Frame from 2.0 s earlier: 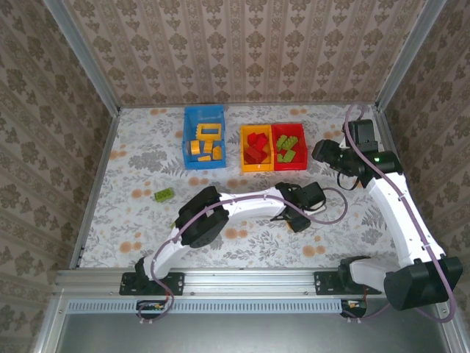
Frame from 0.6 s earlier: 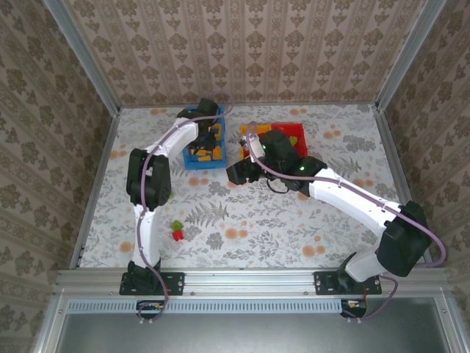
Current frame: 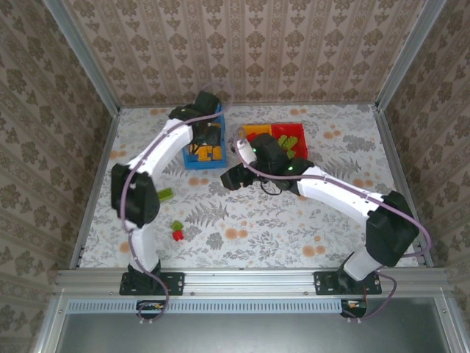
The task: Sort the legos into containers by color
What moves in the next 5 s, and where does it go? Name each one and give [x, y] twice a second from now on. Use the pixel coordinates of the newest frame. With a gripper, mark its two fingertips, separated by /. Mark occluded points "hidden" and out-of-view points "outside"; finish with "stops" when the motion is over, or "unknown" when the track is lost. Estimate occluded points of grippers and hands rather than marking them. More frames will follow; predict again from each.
long green lego brick: [164, 195] [164, 195] [164, 195] [164, 195] [163, 192] [162, 189] [184, 182] [225, 169] [261, 156] [285, 147] hidden
robot's left gripper: [195, 139]/[212, 140] [152, 166]/[172, 161] [133, 194]/[153, 186] [124, 204]/[145, 195] [123, 203]/[144, 195] [123, 203]/[145, 195] [132, 204]/[153, 197] [193, 187]/[211, 186] [244, 159]/[261, 162] [232, 175]/[250, 178] [172, 224]/[196, 221]
robot's right gripper: [222, 178]/[236, 169] [197, 215]/[209, 200] [175, 212]/[187, 197] [168, 205]/[182, 190] [162, 200]/[175, 186] [164, 197]/[169, 191] [177, 202]/[182, 196] [245, 162]/[252, 160] [284, 146]/[291, 148] [281, 151]/[296, 154] [245, 170]/[263, 164]

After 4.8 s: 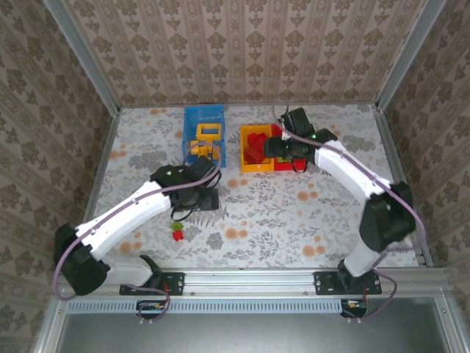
small red lego brick: [178, 235] hidden hidden hidden hidden hidden hidden hidden [251, 138] stops
robot's left gripper: [190, 204]/[212, 203] [162, 241]/[185, 236] [171, 241]/[184, 237] [176, 238]/[184, 235] [211, 201]/[219, 200] [250, 142]/[258, 142] [246, 141]/[260, 140] [236, 138]/[252, 137] [157, 190]/[176, 183] [128, 224]/[148, 214] [122, 228]/[142, 218]
robot's right gripper: [268, 151]/[286, 151] [230, 218]/[242, 207] [230, 220]/[241, 209] [229, 219]/[240, 209] [257, 170]/[273, 165] [272, 159]/[289, 159] [274, 161]/[292, 162] [252, 182]/[268, 176] [197, 241]/[208, 221] [176, 239]/[188, 219] [174, 228]/[179, 220]

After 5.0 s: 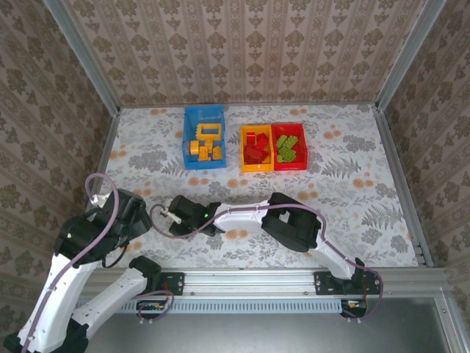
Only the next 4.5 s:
robot's left gripper: [122, 228]/[142, 218] [150, 210]/[168, 203] [220, 163]/[237, 162] [245, 145]/[261, 146] [242, 144]/[259, 144] [173, 162]/[198, 153] [134, 187]/[161, 182] [137, 171]/[163, 169] stops
robot's right gripper: [174, 229]/[179, 220] [200, 211]/[205, 204] [273, 147]/[281, 146] [286, 140]/[293, 142] [281, 137]/[296, 141] [297, 146]/[324, 151] [325, 170]/[354, 173] [319, 166]/[346, 168] stops

